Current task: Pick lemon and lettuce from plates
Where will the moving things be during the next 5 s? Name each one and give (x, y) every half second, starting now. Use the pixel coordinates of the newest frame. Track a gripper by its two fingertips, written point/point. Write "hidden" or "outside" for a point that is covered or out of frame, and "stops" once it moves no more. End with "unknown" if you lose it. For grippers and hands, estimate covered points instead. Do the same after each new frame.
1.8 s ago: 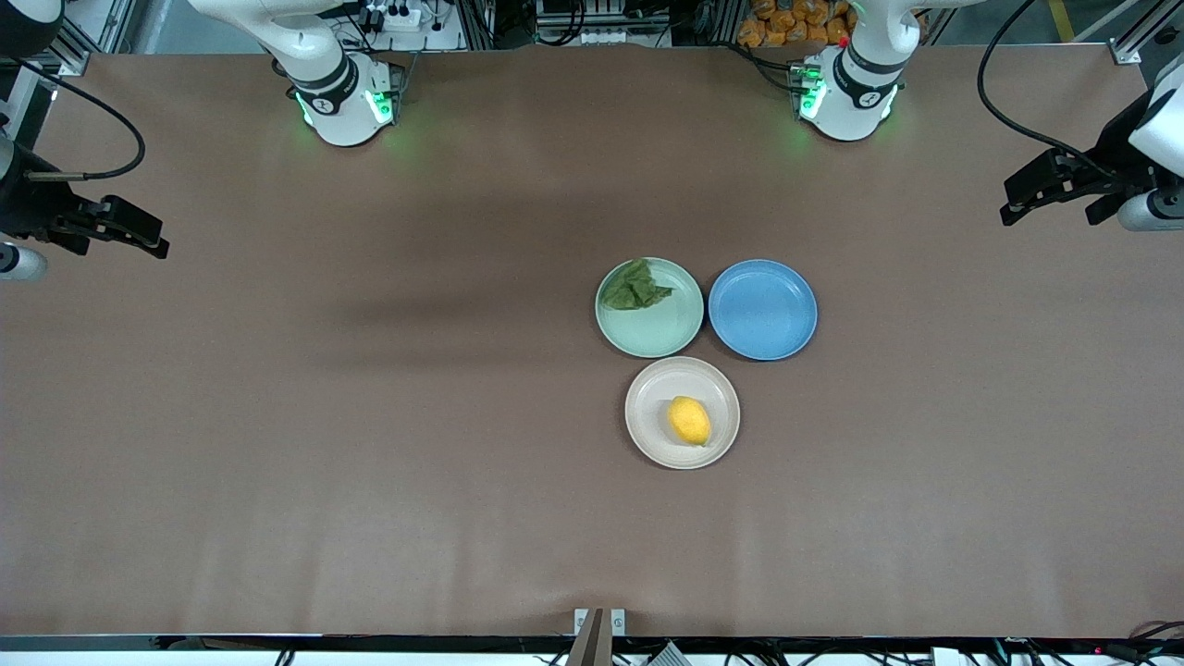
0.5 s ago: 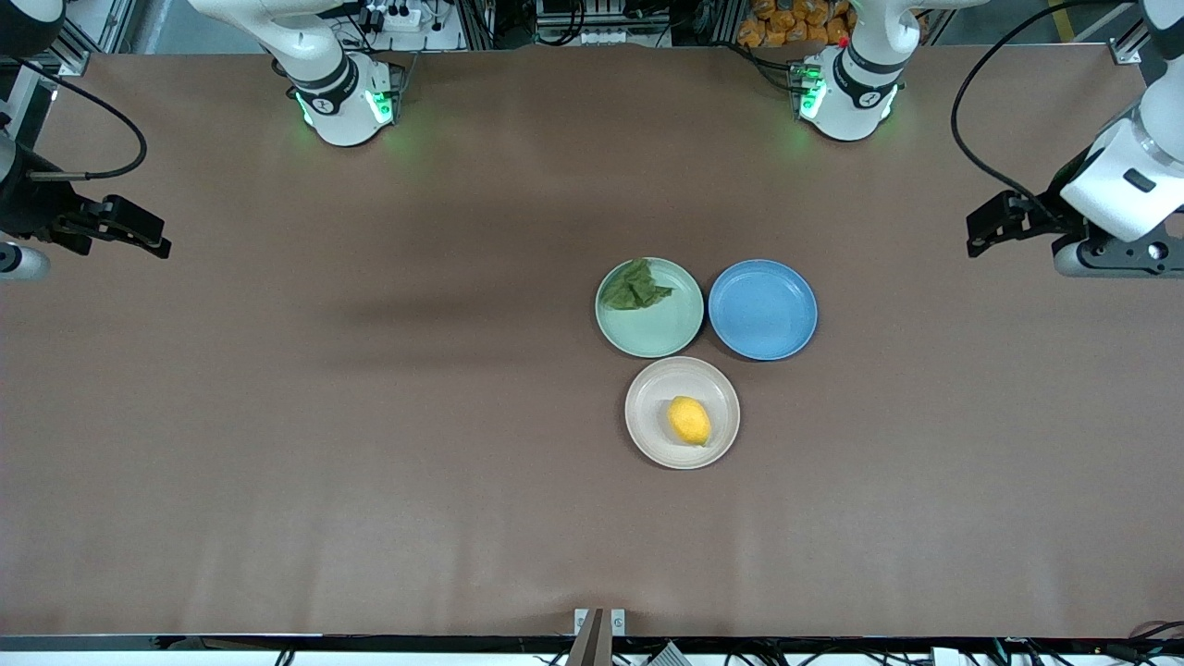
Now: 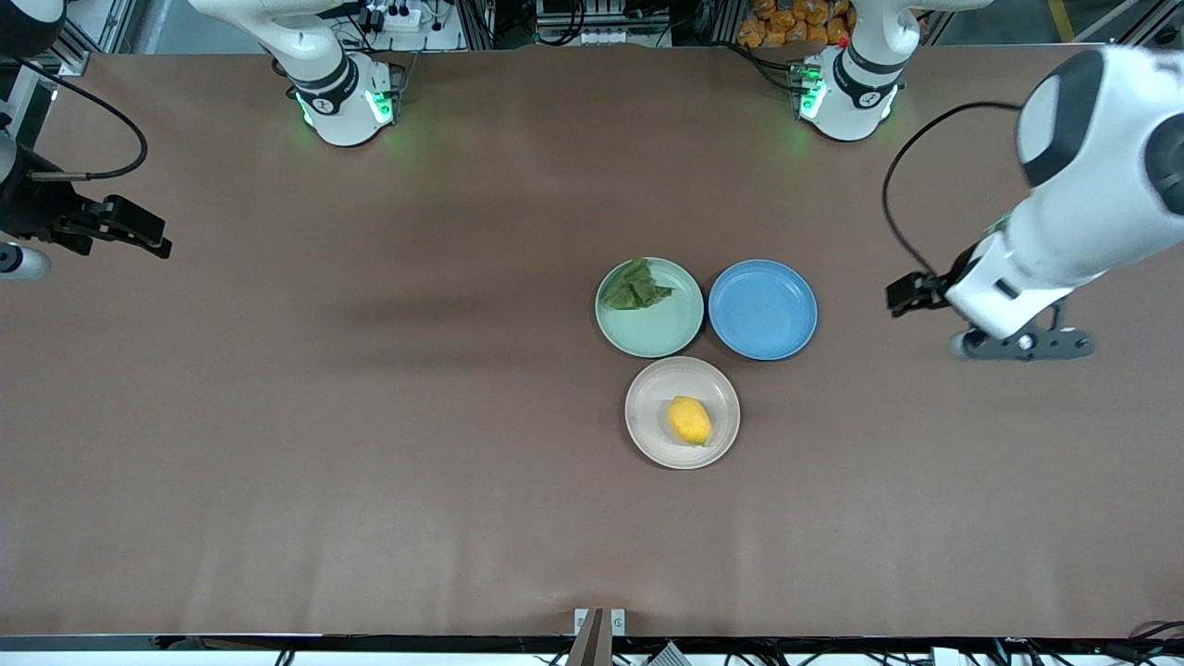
yellow lemon: (688, 420) (688, 420) (688, 420) (688, 420) (688, 420) (689, 422) (693, 427) (728, 424) (783, 399) (831, 388) (878, 379)
robot's left gripper: (896, 312)/(964, 311) (800, 353)/(860, 343) (724, 394)/(773, 372) (692, 413)/(736, 388) (674, 424)/(713, 397) (671, 428)/(697, 407) (673, 435)/(698, 414) (709, 429)/(736, 407) (769, 397)/(798, 378) (815, 382)/(846, 366) (861, 379)/(892, 365)
robot's right gripper: (92, 248)/(166, 251) (93, 248)/(166, 251) (94, 248)/(167, 251) (111, 249)/(185, 249) (193, 241)/(265, 241) (273, 242)/(345, 236) (374, 235)/(442, 231) (482, 207)/(544, 206) (557, 204)/(612, 207) (593, 232)/(642, 243) (616, 260)/(659, 273)

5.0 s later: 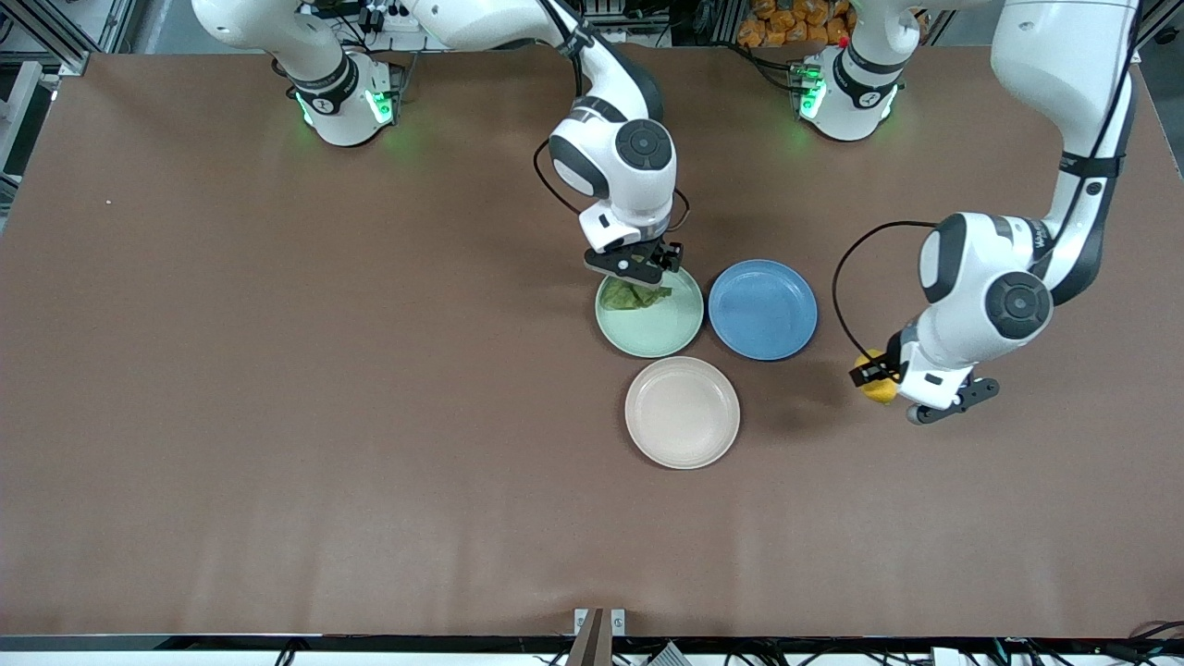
green lettuce leaf: (635, 287) (635, 287) (635, 289) (634, 293) (632, 298) (584, 324) (438, 372) (367, 390) (317, 404) (278, 407) (276, 402)
robot's left gripper: (857, 379)/(889, 365) (880, 376)/(912, 364) (875, 375)/(921, 362) (880, 354)/(928, 341) (884, 318)/(933, 306) (880, 327)/(936, 319) (940, 290)/(1009, 286) (991, 253)/(1067, 250) (1011, 249)/(1087, 246) stops
robot's right gripper: (615, 259)/(658, 272) (614, 268)/(652, 280) (619, 276)/(652, 287) (631, 287)/(641, 290) (631, 292)/(632, 293) (587, 316)/(588, 317) (423, 372)/(425, 372) (388, 380)/(389, 381) (318, 391)/(319, 392) (286, 399)/(292, 401) (247, 378)/(291, 390)

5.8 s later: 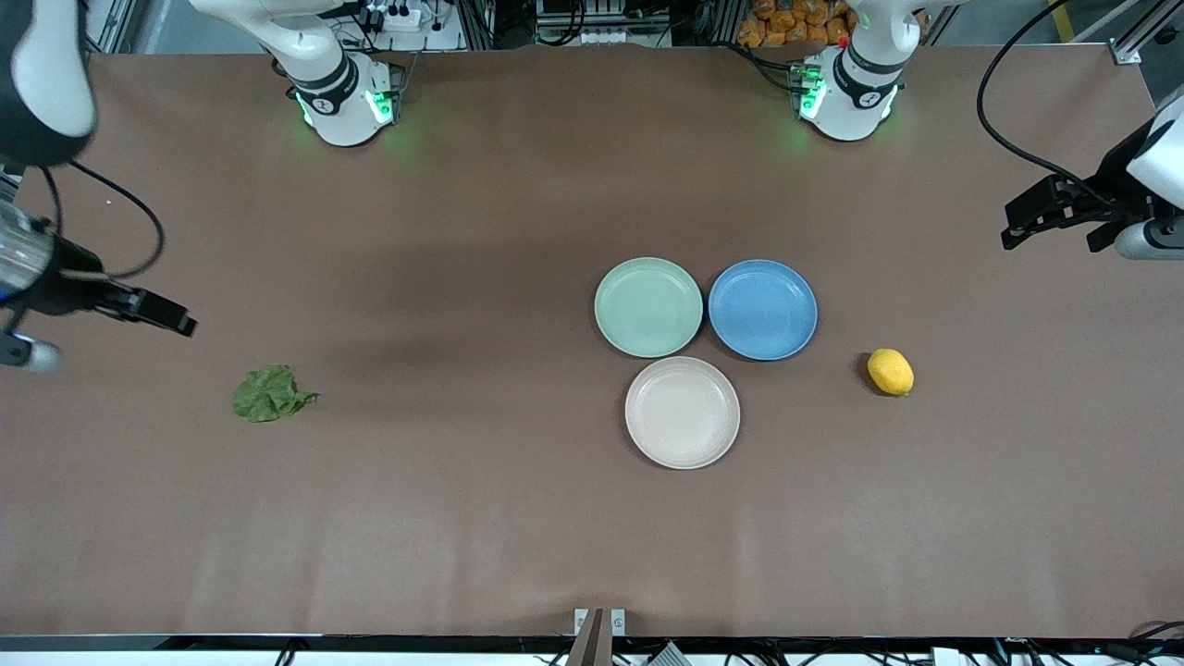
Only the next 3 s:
robot's right gripper: (133, 315)/(193, 330) (60, 262)/(121, 279) (31, 219)/(105, 233) stops

